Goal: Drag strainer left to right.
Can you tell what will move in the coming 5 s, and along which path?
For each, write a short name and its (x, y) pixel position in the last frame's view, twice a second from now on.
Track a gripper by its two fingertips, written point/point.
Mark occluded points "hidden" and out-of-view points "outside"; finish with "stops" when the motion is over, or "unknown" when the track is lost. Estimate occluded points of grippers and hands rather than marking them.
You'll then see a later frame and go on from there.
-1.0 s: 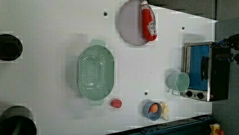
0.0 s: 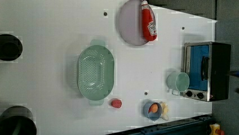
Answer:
green oval strainer: (96, 73) (96, 73) (96, 73) (97, 74) (100, 73) (105, 73) (111, 74) (124, 74) (141, 70) (153, 69) (160, 71)
black robot gripper: (227, 73)/(235, 90) (152, 74)/(164, 91) (114, 78)/(124, 96) (104, 74)/(110, 92) (104, 69)/(107, 86) (110, 64)/(112, 81) (115, 65)/(117, 82) (128, 66)/(129, 82) (144, 62)/(145, 78) (155, 62)/(156, 77) (160, 64)/(162, 79)

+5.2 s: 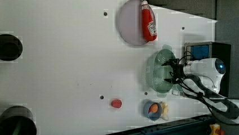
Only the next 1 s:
black robot gripper: (161, 65)/(164, 80) (184, 66)/(190, 82) (207, 67)/(215, 84)

